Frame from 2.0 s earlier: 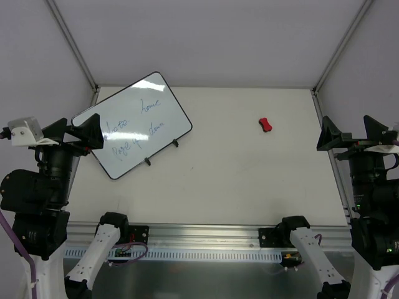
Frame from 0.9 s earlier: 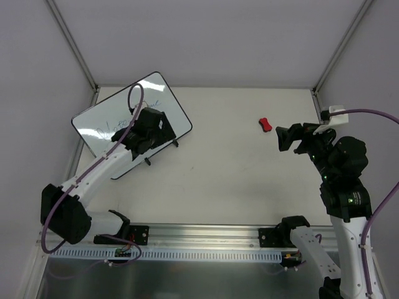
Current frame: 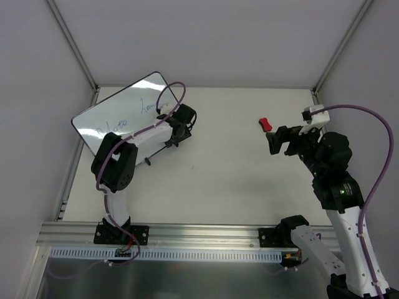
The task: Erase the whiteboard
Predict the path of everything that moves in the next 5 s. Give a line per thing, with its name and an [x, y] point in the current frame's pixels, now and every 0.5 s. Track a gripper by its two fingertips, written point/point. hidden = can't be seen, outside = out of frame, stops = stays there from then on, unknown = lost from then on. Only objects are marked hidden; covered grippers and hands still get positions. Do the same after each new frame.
black-framed whiteboard: [133, 125] [133, 125] [137, 124] [153, 124] [181, 127] [190, 128] stops
black whiteboard stand: [156, 145] [156, 145] [160, 144] [173, 147] [194, 154] [201, 156] stops
robot's left gripper: [171, 143]/[183, 137] [173, 145]/[182, 141] [176, 145]/[179, 144] [195, 152]/[198, 152] [218, 165]/[221, 165] [223, 171]/[243, 173] [197, 123]/[220, 123] [135, 115]/[157, 109] [126, 131]/[148, 125] [124, 134]/[146, 129] [123, 137]/[146, 131]
robot's right gripper: [268, 133]/[293, 127] [267, 134]/[292, 128] [267, 135]/[292, 128] [266, 135]/[291, 128] [266, 138]/[291, 131] [266, 138]/[291, 131] [269, 117]/[295, 113] [265, 109]/[287, 110] [261, 121]/[277, 120] [261, 125]/[273, 123] [263, 124]/[269, 123]

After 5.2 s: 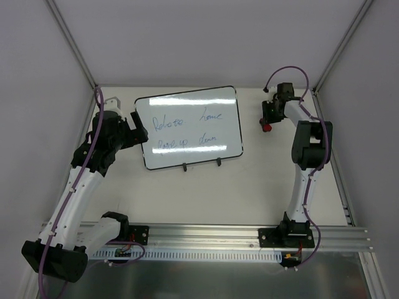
red bone-shaped eraser: [266, 125] [260, 115] [238, 106] [213, 110] [207, 112] [198, 132] [206, 139] [216, 133] [200, 141] [196, 141] [197, 135]
black whiteboard stand: [201, 156] [201, 156] [201, 156] [201, 155] [201, 153] [203, 154] [205, 154] [206, 153] stops
robot's left gripper: [123, 137]/[146, 132] [119, 141]/[139, 132] [125, 138]/[138, 130] [133, 129]/[141, 125] [140, 128]/[143, 127] [141, 132]/[143, 131] [142, 136]/[144, 135] [144, 137]/[146, 137] stops
robot's right gripper: [264, 124]/[268, 123] [264, 121]/[266, 120] [237, 102]/[239, 101] [214, 111]/[216, 109] [210, 109]/[212, 107] [193, 135]/[195, 133] [206, 138]/[208, 137] [221, 129]/[223, 128] [192, 144]/[194, 143] [208, 138]/[210, 137] [199, 133]/[202, 133]

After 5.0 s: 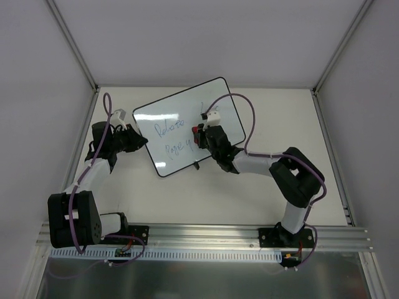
black-framed whiteboard: [190, 126] [190, 126] [191, 125] [191, 125] [192, 124] [192, 123] [192, 123] [195, 123] [199, 124] stops
red bone-shaped eraser: [197, 135] [171, 150] [201, 142] [187, 149] [173, 156] [182, 150] [186, 146] [170, 150] [183, 139] [194, 140] [186, 149]
robot's left gripper: [145, 140]/[147, 140] [145, 141]/[147, 141] [147, 141]/[149, 141] [147, 142]/[149, 141] [148, 142]/[150, 141] [150, 144]/[152, 144] [150, 145]/[152, 144] [150, 146]/[152, 146] [159, 148]/[160, 148] [151, 139]/[159, 139] [140, 136]/[153, 134]
robot's right gripper: [197, 134]/[199, 133] [166, 151]/[168, 150] [204, 139]/[207, 139] [190, 141]/[192, 140] [170, 157]/[172, 156] [198, 142]/[200, 141] [181, 144]/[183, 143] [168, 149]/[170, 148] [193, 122]/[195, 121] [196, 138]/[198, 137] [184, 149]/[186, 147]

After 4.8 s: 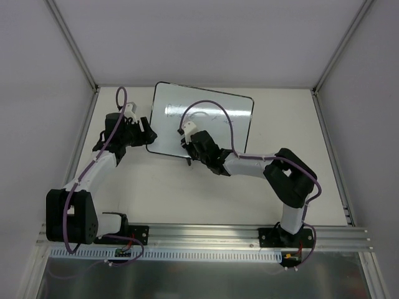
red bone-shaped eraser: [188, 148] [185, 150] [191, 150] [206, 143] [219, 134] [221, 116] [213, 110] [208, 117] [236, 115] [208, 112] [170, 127]
robot's left gripper: [142, 136]/[155, 135] [142, 132]/[155, 130] [144, 120]/[154, 118] [155, 118]/[158, 118] [155, 126]/[157, 126] [153, 134]/[155, 134] [153, 136]/[155, 136] stops
robot's right gripper: [188, 146]/[190, 145] [185, 148]/[187, 147] [191, 148]/[193, 146] [207, 141]/[209, 139] [219, 132]/[221, 131] [225, 114]/[227, 114] [213, 108]/[215, 108] [210, 115]/[212, 114] [237, 114]/[240, 114] [208, 108]/[211, 107] [167, 127]/[169, 126]

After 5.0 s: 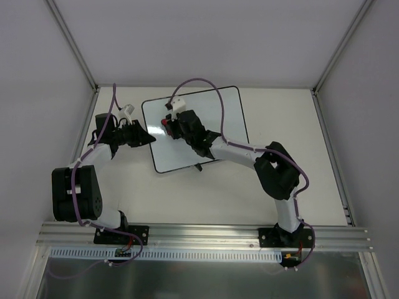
red bone-shaped eraser: [168, 127] [197, 120] [201, 115] [171, 120] [157, 134] [184, 122] [212, 109] [184, 114] [162, 124] [183, 124] [212, 133]
robot's right gripper: [169, 125]/[171, 124] [199, 118]/[201, 117] [203, 112]/[205, 112] [170, 118]/[172, 117] [159, 132]/[161, 130] [212, 102]/[214, 101] [224, 106]/[226, 106] [180, 113]/[183, 112] [160, 125]/[162, 123] [184, 125]/[186, 123] [214, 133]/[216, 132]

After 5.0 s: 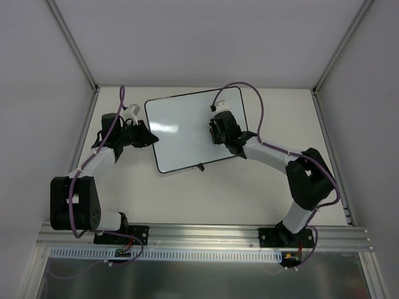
black-framed whiteboard: [198, 128] [199, 128] [199, 128] [199, 128] [199, 128] [199, 128] [198, 127] [198, 125] [197, 122] [196, 118] [194, 122]
red bone-shaped eraser: [214, 133] [257, 146] [285, 158] [290, 163] stops
robot's right gripper: [215, 134]/[218, 133] [257, 143]/[259, 144] [281, 153]/[292, 159] [266, 144]/[284, 149] [242, 128]/[256, 126] [236, 125]/[247, 123] [235, 125]/[244, 124] [234, 123]/[243, 122] [233, 112]/[243, 111] [231, 102]/[240, 101] [227, 110]/[237, 109]

